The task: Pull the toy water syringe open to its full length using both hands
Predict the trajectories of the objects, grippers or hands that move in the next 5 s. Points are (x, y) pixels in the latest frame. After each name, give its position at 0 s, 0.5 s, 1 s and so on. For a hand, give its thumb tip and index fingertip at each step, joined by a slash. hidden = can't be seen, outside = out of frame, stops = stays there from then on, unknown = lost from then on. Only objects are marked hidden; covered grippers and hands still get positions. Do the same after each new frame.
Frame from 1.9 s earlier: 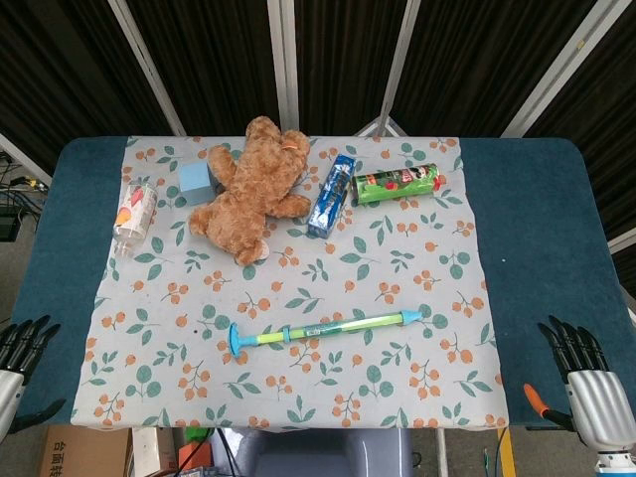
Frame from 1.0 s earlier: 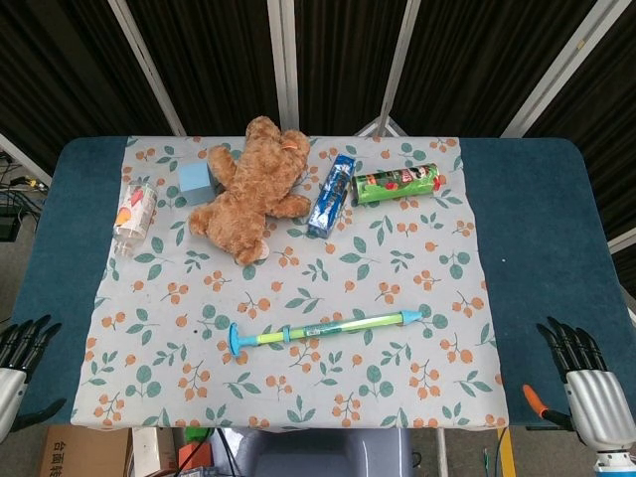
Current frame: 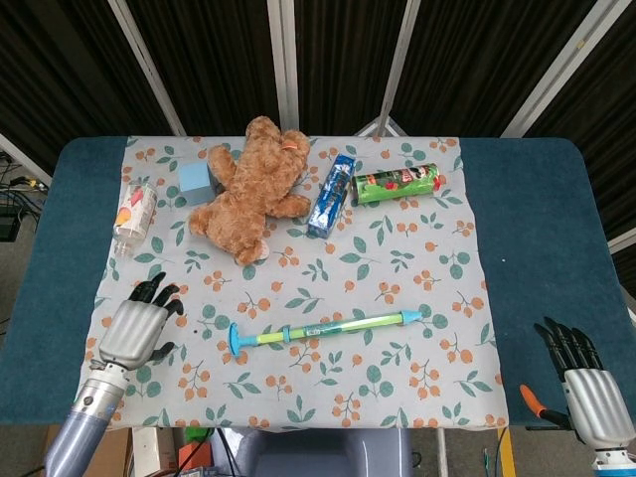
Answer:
green and blue toy water syringe: (324, 329) (324, 329) (324, 329) (324, 329) (324, 329) (316, 331) (311, 330) (313, 331) (316, 332) stops
left hand: (172, 345)/(181, 312) (203, 342)/(210, 313) (230, 343)/(235, 316) (243, 348)/(248, 325) (252, 351)/(255, 332) (238, 345)/(241, 328) (233, 337)/(236, 321) (236, 335)/(239, 320) stops
right hand: (522, 386)/(535, 324) (521, 386)/(535, 324) (520, 386)/(534, 324) (520, 387)/(534, 324) (520, 387)/(534, 324) (520, 387)/(534, 325) (503, 382)/(517, 321) (455, 361)/(456, 298) (411, 354)/(406, 305) (389, 351)/(384, 316) (393, 350)/(390, 323)

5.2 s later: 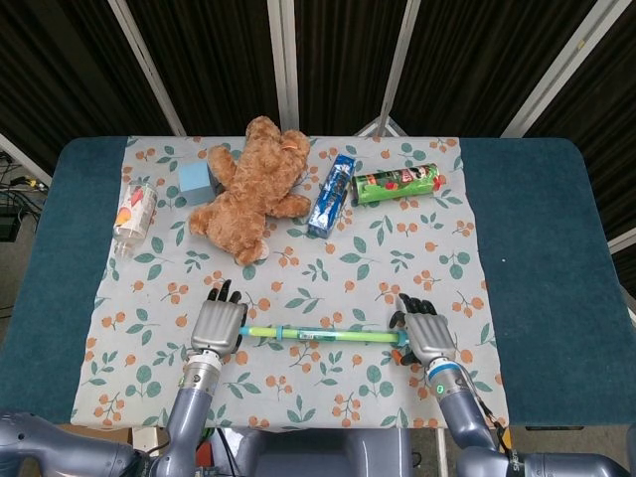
green and blue toy water syringe: (320, 335) (321, 337) (326, 337) (328, 334) (329, 329) (327, 321) (320, 315) (316, 313) (321, 308) (326, 302) (326, 302)
left hand: (240, 338)/(243, 324) (241, 339)/(244, 325) (245, 340)/(247, 327) (243, 338)/(245, 325) (233, 334)/(234, 322) (210, 327)/(210, 315) (185, 322)/(185, 310) (173, 320)/(172, 308) (173, 331)/(177, 295) (160, 351)/(165, 285) (102, 376)/(97, 302)
right hand: (394, 351)/(392, 326) (394, 351)/(393, 330) (401, 348)/(402, 331) (408, 344)/(409, 326) (424, 338)/(425, 320) (440, 331)/(442, 312) (452, 324)/(454, 306) (458, 323)/(460, 305) (458, 320)/(460, 285) (463, 331)/(466, 275) (502, 360)/(512, 299)

